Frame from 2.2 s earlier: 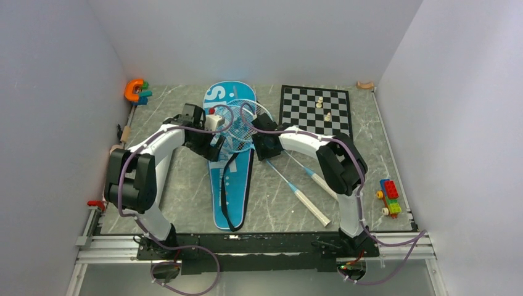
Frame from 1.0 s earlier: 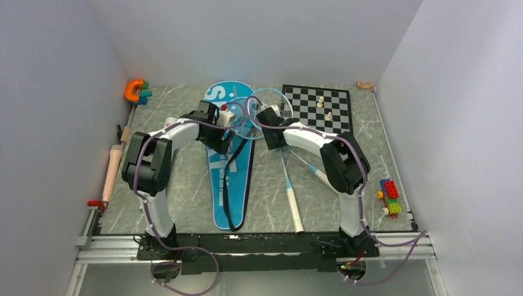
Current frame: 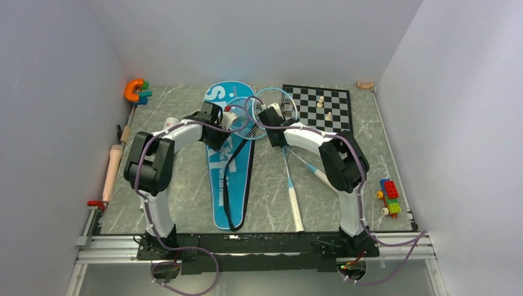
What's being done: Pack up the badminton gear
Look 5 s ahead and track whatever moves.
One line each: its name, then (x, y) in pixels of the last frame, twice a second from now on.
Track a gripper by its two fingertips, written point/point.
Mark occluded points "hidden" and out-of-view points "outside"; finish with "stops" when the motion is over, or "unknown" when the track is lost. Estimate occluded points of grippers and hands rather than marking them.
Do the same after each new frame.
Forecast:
blue racket bag: (230, 149) (228, 149) (226, 150) (226, 150) (226, 150) (224, 150) (215, 152) (209, 153) (204, 153) (198, 153) (197, 154)
robot's left gripper: (212, 144)/(219, 149) (199, 156)/(206, 161) (195, 155)/(203, 162) (194, 160)/(202, 167) (197, 162)/(204, 169) (198, 158)/(204, 165) (203, 150)/(216, 167) (203, 157)/(215, 176) (197, 158)/(206, 168) (195, 159)/(195, 159) (193, 158)/(193, 158)
robot's right gripper: (279, 142)/(287, 139) (276, 139)/(288, 137) (245, 164)/(254, 165) (238, 165)/(244, 167) (236, 164)/(240, 166) (233, 162)/(233, 162) (218, 159)/(218, 159) (207, 153)/(207, 153) (200, 152)/(200, 152) (198, 147)/(205, 150) (212, 133)/(219, 139)

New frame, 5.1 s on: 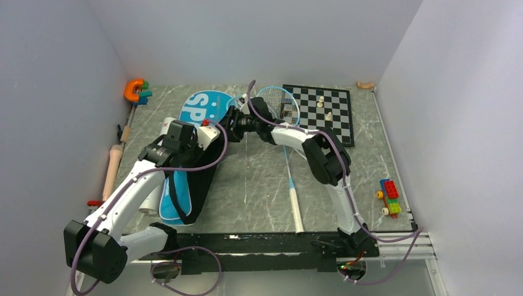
blue racket bag: (197, 154) (196, 155) (187, 158) (192, 158) (215, 157) (221, 155) (220, 157) (218, 158) (216, 159) (208, 156) (205, 155)
robot's left gripper: (193, 158)/(193, 158) (192, 160)/(192, 160) (185, 145)/(201, 160) (198, 139)/(213, 155) (203, 135)/(214, 148) (204, 124)/(223, 140) (210, 132)/(226, 146) (213, 141)/(216, 144) (211, 141)/(211, 141) (201, 137)/(201, 137) (200, 137)/(200, 137)
robot's right gripper: (211, 132)/(218, 138) (213, 130)/(216, 132) (206, 132)/(207, 133) (209, 132)/(210, 133) (216, 124)/(217, 125) (216, 122)/(217, 122) (214, 124)/(215, 125) (212, 126)/(213, 126) (215, 123)/(227, 125) (271, 119)/(285, 123) (281, 150)/(293, 153)

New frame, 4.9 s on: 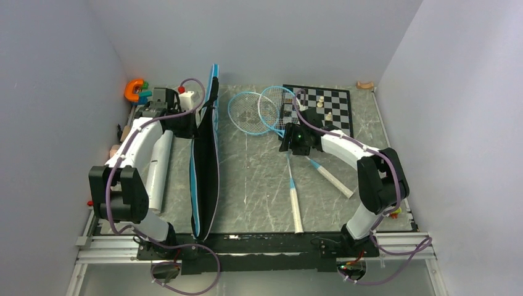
blue badminton racket: (288, 150) (288, 150) (283, 150) (279, 150) (278, 149) (267, 149) (269, 174) (269, 192) (259, 200) (246, 193) (239, 171)
robot's left gripper: (200, 137)/(200, 137) (200, 137)/(200, 137) (200, 137)/(200, 137) (200, 137)/(200, 137) (199, 138)/(199, 138) (202, 137)/(202, 137) (210, 135)/(210, 135) (211, 134)/(211, 134) (212, 135)/(212, 135) (217, 140)/(217, 140) (217, 142)/(217, 142)
robot's right gripper: (281, 150)/(293, 153) (283, 155)/(291, 156) (281, 156)/(284, 156) (277, 156)/(282, 158) (276, 156)/(277, 157) (265, 163)/(266, 163) (280, 188)/(282, 188) (271, 204)/(272, 203) (262, 208)/(262, 207) (243, 191)/(243, 190) (231, 168)/(232, 168)

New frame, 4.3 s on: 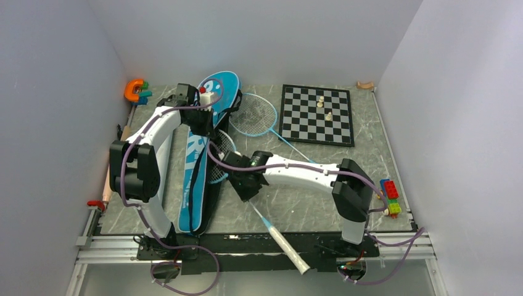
blue racket bag: (207, 150) (210, 153) (214, 155) (218, 159) (215, 159) (211, 160) stops
blue badminton racket: (248, 200) (241, 178) (234, 156) (226, 158) (221, 157) (216, 156) stops
blue badminton racket: (288, 142) (288, 142) (288, 142) (288, 142) (288, 142) (288, 142) (287, 143) (283, 147) (275, 155) (266, 161) (259, 164)
robot's left gripper: (216, 138)/(216, 138) (217, 141)/(217, 141) (220, 144)/(220, 144) (219, 144)/(219, 144) (212, 142)/(212, 142) (209, 142)/(209, 142) (207, 142)/(207, 142) stops
robot's right gripper: (245, 199)/(246, 198) (233, 172)/(234, 171) (228, 152)/(229, 152) (217, 147)/(227, 148) (245, 124)/(260, 125) (292, 140)/(308, 143) (290, 151)/(304, 153) (286, 154)/(291, 156) (277, 159)/(280, 160) (271, 168)/(274, 169) (261, 171)/(263, 173)

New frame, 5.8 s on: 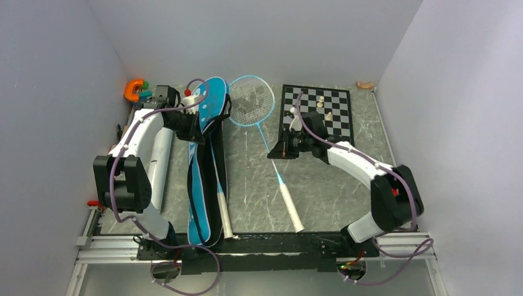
blue racket bag: (208, 160) (205, 153) (204, 152) (204, 153) (204, 154) (205, 157) (210, 154) (218, 159) (221, 162) (221, 163) (230, 162)
blue badminton racket: (214, 156) (211, 149) (211, 148) (211, 149) (211, 150) (213, 154) (216, 151) (222, 158) (225, 161) (225, 161) (236, 163)
blue badminton racket: (266, 145) (281, 163) (262, 190) (246, 185) (232, 176) (220, 164) (218, 151) (225, 157) (228, 161) (228, 161) (240, 163)
robot's left gripper: (205, 143)/(205, 143) (205, 136)/(205, 136) (205, 134)/(205, 134) (205, 134)/(205, 134) (206, 138)/(206, 138) (210, 141)/(210, 141) (215, 141)/(215, 141) (218, 145)/(218, 145) (218, 145)/(218, 145) (219, 147)/(219, 147) (217, 148)/(224, 152)
robot's right gripper: (269, 157)/(269, 157) (285, 175)/(285, 175) (270, 201)/(270, 201) (246, 193)/(246, 193) (232, 180)/(232, 180) (221, 174)/(221, 174) (217, 157)/(218, 157) (228, 155)/(239, 155) (239, 163)/(251, 164) (235, 164)/(237, 165) (242, 165)/(242, 165)

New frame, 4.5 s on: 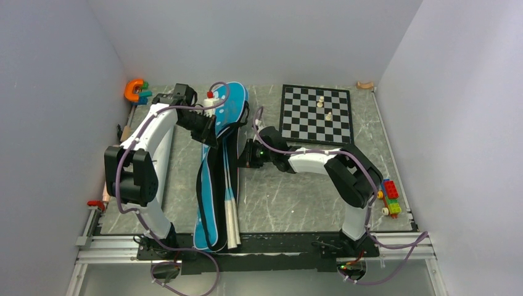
blue racket bag: (221, 163) (231, 162) (239, 163) (239, 162) (238, 162) (238, 162) (237, 163) stops
blue badminton racket: (225, 161) (238, 163) (240, 161) (239, 161) (237, 160) (237, 159) (236, 159) (236, 159) (236, 159) (237, 155) (237, 155)
blue badminton racket: (228, 161) (241, 163) (244, 161) (243, 160) (241, 159) stops
robot's left gripper: (219, 147)/(219, 147) (217, 148)/(224, 152) (226, 143)/(232, 149) (231, 161)/(237, 168) (232, 165)/(240, 179) (229, 159)/(240, 172) (235, 169)/(235, 169) (233, 169)/(233, 169) (232, 170)/(232, 170) stops
robot's right gripper: (235, 164)/(236, 165) (244, 164)/(244, 164) (249, 157)/(249, 157) (244, 155)/(244, 155) (236, 154)/(236, 154) (234, 152)/(234, 152) (236, 153)/(236, 153) (255, 119)/(265, 123) (258, 110)/(266, 112) (263, 119)/(269, 123) (258, 117)/(261, 120)

